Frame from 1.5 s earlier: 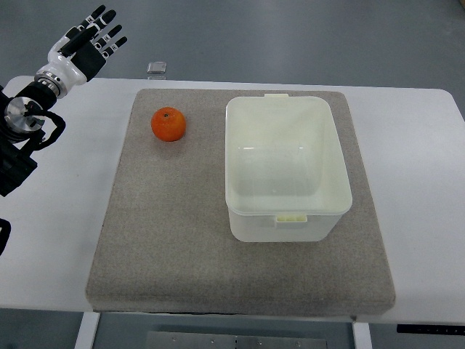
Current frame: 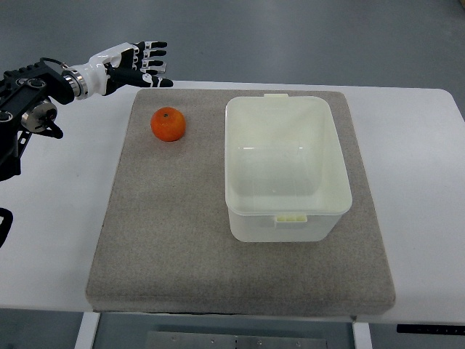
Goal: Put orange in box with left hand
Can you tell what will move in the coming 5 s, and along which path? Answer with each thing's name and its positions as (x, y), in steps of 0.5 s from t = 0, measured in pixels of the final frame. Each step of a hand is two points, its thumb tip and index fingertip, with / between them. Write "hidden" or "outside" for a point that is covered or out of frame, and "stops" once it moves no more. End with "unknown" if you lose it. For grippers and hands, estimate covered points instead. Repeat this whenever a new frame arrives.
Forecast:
orange: (169, 124) (169, 124) (169, 124) (169, 124) (169, 124) (166, 101) (172, 77) (217, 72) (278, 119) (289, 152) (285, 165)
black and white robot hand: (171, 84)/(166, 44) (164, 109)/(172, 67) (156, 134)/(178, 89) (161, 145)/(185, 103) (161, 144)/(183, 109) (161, 121)/(181, 88) (168, 98)/(189, 65) (209, 96)/(239, 62) (264, 142)/(303, 111) (274, 169)/(313, 140) (273, 169)/(320, 134)

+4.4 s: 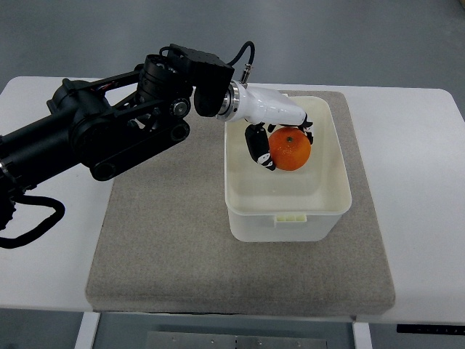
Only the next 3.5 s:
orange: (289, 149) (286, 162) (273, 167) (252, 167) (246, 167) stops
black and white robot hand: (274, 169)/(312, 142) (273, 169)/(318, 136) (273, 131)/(302, 92) (275, 68)/(270, 21) (225, 36)/(207, 0) (162, 31)/(149, 9) (132, 31)/(123, 18) (124, 31)/(116, 21)

